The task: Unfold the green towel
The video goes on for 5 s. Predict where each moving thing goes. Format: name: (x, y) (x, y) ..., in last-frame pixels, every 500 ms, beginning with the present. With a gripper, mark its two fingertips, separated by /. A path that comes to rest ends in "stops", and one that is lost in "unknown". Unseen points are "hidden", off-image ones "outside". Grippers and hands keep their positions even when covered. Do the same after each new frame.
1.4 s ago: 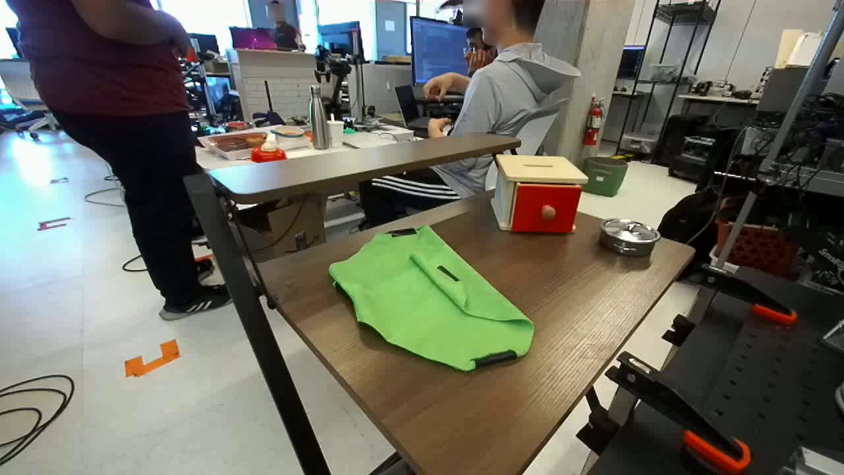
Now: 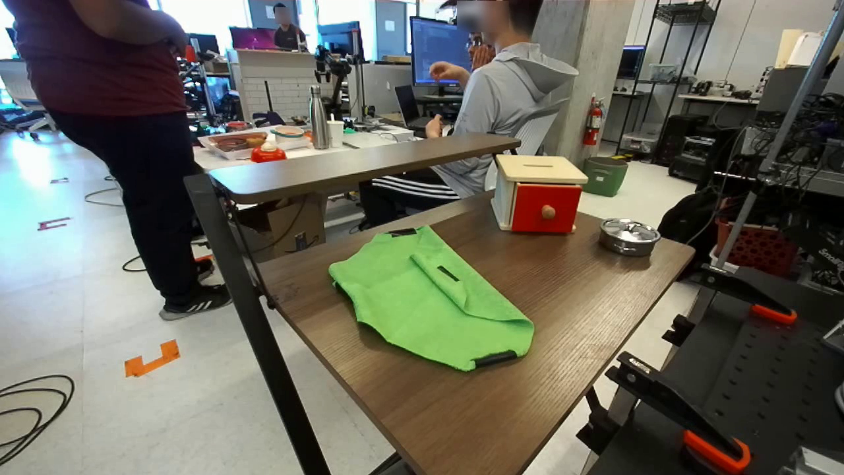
gripper: outside (664, 31)/(589, 5) (604, 131)/(535, 128) (559, 185)/(493, 187) (516, 218)/(454, 223) (505, 235)/(446, 241) (506, 240)/(449, 246) (495, 251)/(441, 259) (491, 256)/(438, 264) (480, 268)/(441, 274) (461, 282)/(452, 284)

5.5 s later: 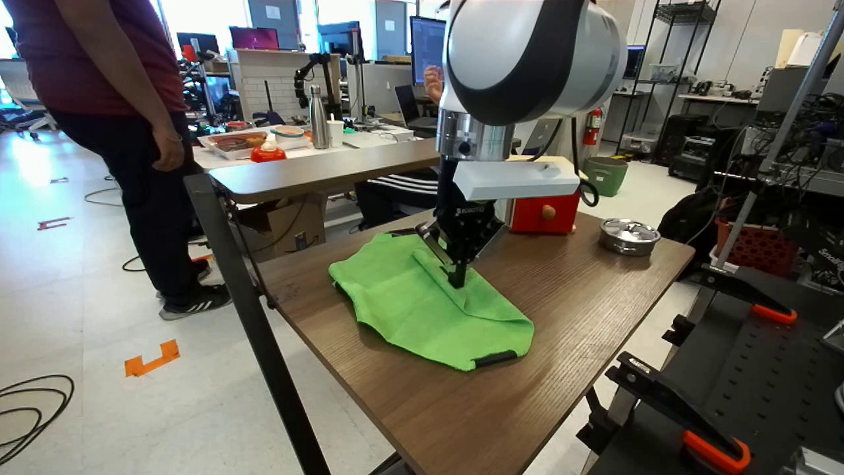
green towel: (429, 300) (429, 300) (428, 299) (427, 299) (426, 298) (438, 291) (454, 287) (474, 290) (485, 291) (495, 293) (504, 296)
gripper: (456, 285)/(456, 285) (467, 282)/(445, 287) (464, 288)/(458, 290) (457, 284)/(456, 284) (446, 250)/(445, 250) (484, 234)/(483, 234) (529, 232)/(528, 232) (569, 238)/(568, 239) (588, 239)/(587, 239) (590, 240)/(590, 240) (601, 250)/(600, 250)

